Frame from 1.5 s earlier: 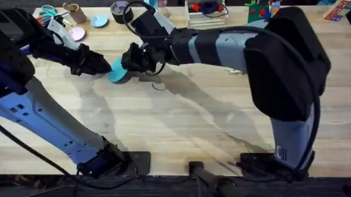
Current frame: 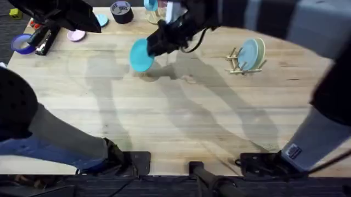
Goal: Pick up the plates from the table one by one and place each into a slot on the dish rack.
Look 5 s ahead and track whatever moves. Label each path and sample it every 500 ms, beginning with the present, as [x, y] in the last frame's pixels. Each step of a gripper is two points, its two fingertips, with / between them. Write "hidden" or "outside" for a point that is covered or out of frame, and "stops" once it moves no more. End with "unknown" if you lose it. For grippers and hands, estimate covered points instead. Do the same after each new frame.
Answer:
teal plate: [142, 55] [200, 40] [259, 28] [314, 26] [319, 26] [319, 26] [313, 27] [316, 26] [304, 27] [296, 29] [295, 32]
robot's left gripper: [98, 28]/[98, 28] [97, 22]/[97, 22] [108, 32]/[108, 32] [119, 37]/[119, 37] [101, 28]/[137, 40] stops
robot's right gripper: [151, 53]/[151, 53] [210, 36]/[210, 36] [287, 30]/[287, 30] [337, 25]/[337, 25] [338, 25]/[338, 25] [338, 25]/[338, 25] [332, 26]/[332, 26] [335, 26]/[335, 26] [320, 24]/[320, 24] [311, 26]/[311, 26] [307, 28]/[307, 28]

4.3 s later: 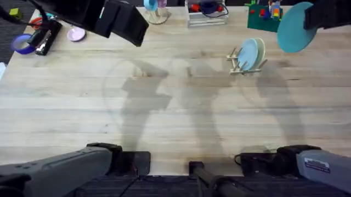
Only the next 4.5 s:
teal plate: [297, 27] [295, 30] [291, 32] [284, 35] [276, 41] [269, 46] [267, 49] [264, 52] [262, 54] [261, 54]
robot's right gripper: [312, 25]/[312, 25] [311, 27]/[311, 27] [301, 32]/[301, 32] [294, 31]/[294, 31] [286, 37]/[286, 37] [277, 43]/[277, 43] [277, 43]/[277, 43] [272, 47]/[272, 47] stops

